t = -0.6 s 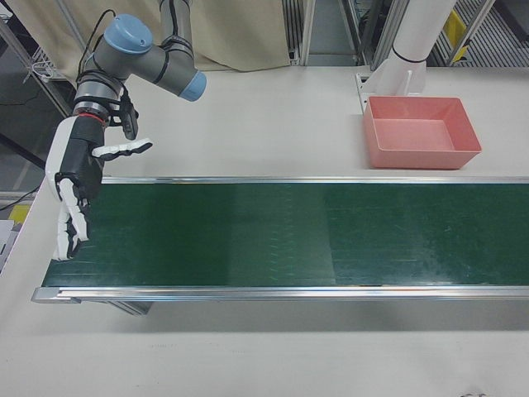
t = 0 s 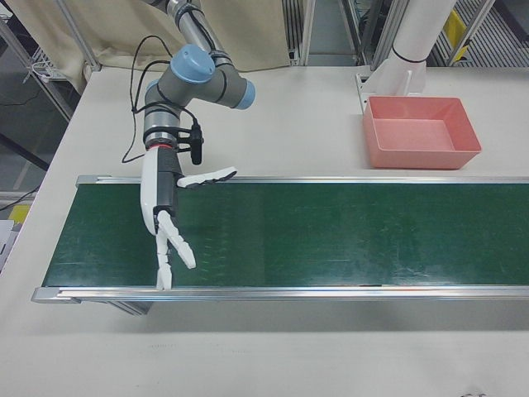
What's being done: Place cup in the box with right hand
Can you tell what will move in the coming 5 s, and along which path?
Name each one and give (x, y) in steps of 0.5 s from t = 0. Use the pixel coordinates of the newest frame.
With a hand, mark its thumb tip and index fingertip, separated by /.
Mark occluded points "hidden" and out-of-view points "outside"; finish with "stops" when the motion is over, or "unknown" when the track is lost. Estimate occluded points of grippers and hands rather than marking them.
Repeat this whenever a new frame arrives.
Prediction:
blue plastic cup: hidden hidden hidden hidden (519, 221) (482, 220) (429, 220) (375, 219) (318, 219) (282, 215) (278, 202)
five-fingered robot hand: (236, 171)/(193, 266) (256, 172)/(222, 266) (277, 174)/(251, 265) (283, 176)/(261, 266) (288, 178)/(269, 268) (290, 179)/(274, 268) (292, 179)/(276, 268) (294, 179)/(279, 268) (294, 179)/(279, 268) (293, 187)/(280, 254) (298, 184)/(295, 233)

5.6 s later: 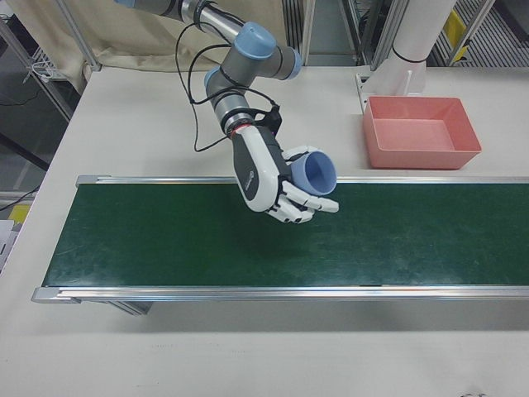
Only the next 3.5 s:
blue plastic cup: (313, 173) (346, 161) (378, 149) (410, 137) (443, 139) (445, 141) stops
five-fingered robot hand: (318, 151)/(337, 208) (356, 121)/(379, 179) (393, 91)/(420, 151) (431, 61)/(461, 122) (429, 63)/(461, 123) (342, 81)/(347, 153) (250, 99)/(226, 185) (157, 118)/(105, 217)

